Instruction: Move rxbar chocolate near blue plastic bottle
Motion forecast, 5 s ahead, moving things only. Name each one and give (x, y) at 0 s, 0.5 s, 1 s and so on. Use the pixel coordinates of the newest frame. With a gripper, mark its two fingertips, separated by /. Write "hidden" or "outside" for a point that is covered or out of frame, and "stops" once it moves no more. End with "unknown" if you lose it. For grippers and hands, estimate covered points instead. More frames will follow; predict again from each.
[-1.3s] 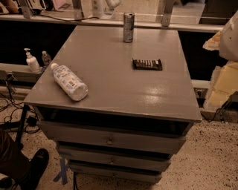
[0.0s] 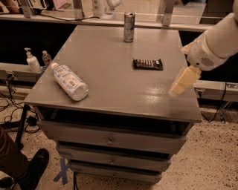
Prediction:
black chocolate rxbar: (148, 65) (148, 65) (148, 65) (148, 65) (148, 65) (147, 64) (143, 61) (140, 59) (132, 60) (121, 62) (110, 65)
robot gripper: (171, 94)/(181, 50) (156, 86)/(171, 50) (147, 79)/(164, 50) (144, 74)/(159, 51) (144, 71)/(153, 56) (143, 68)/(149, 58) (141, 65)/(146, 57) (138, 62)/(143, 55) (131, 63)/(135, 56) (120, 65)/(124, 58) (110, 68)/(114, 60)

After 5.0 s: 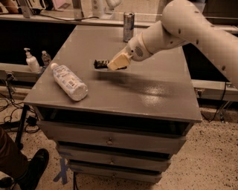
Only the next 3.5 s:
black chocolate rxbar: (110, 65) (100, 70) (94, 74) (92, 77) (93, 79) stops
robot gripper: (110, 68)/(114, 60) (99, 73)/(103, 66) (93, 77)/(97, 69) (90, 79)/(94, 71) (89, 80)/(94, 70) (90, 85)/(104, 60) (104, 79)/(121, 48) (116, 71)/(135, 40)

